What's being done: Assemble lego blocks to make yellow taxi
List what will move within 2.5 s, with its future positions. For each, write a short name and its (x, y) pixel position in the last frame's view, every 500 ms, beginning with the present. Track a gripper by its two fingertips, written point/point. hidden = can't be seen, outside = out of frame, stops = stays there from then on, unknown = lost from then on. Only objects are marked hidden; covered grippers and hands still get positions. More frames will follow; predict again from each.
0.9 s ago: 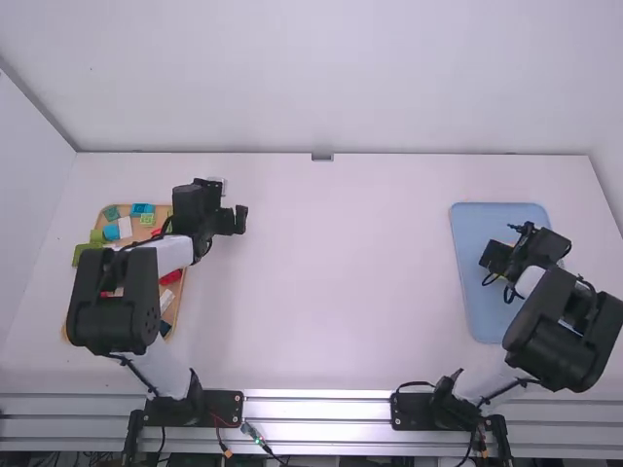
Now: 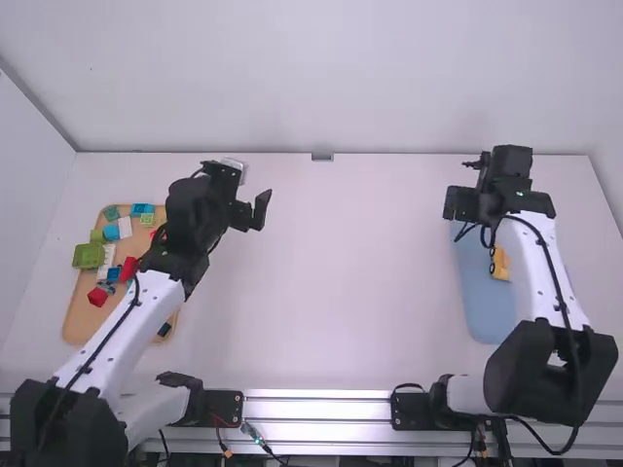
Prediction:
robot's left gripper: (228, 177)/(269, 191) (192, 210)/(227, 213) (195, 249)/(216, 251) (206, 281)/(212, 282) (203, 271)/(203, 271) (200, 267)/(200, 267)
robot's right gripper: (451, 203)/(496, 208) (428, 189)/(466, 189) (442, 191)/(467, 192) (453, 217)/(462, 217) (449, 254)/(449, 254) (442, 272)/(442, 272)

